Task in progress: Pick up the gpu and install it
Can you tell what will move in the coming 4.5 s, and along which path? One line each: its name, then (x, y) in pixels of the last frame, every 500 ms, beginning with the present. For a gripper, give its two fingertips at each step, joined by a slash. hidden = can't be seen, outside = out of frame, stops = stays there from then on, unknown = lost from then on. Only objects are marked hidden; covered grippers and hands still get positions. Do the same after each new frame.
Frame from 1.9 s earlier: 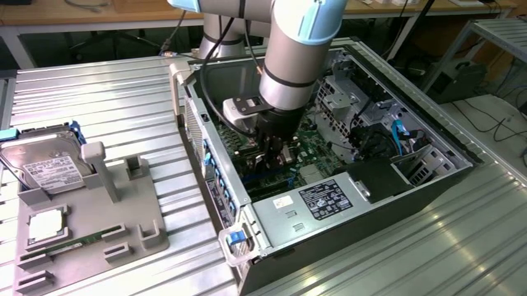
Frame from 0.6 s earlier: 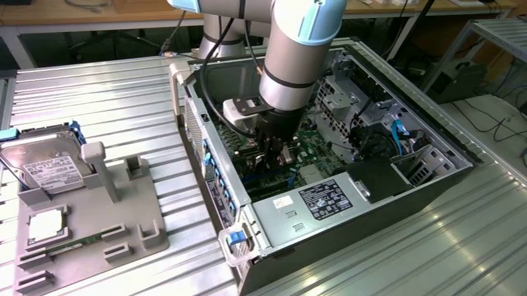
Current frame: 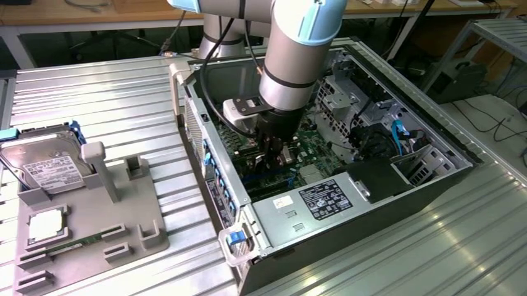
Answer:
gripper: (261, 163)/(265, 170) (261, 162)/(265, 170) (261, 163)/(265, 170) (261, 164)/(265, 171) (261, 164)/(265, 171) (261, 164)/(265, 171) (261, 165)/(264, 172) (261, 164)/(265, 171) (261, 158)/(267, 168) (263, 149)/(269, 160)

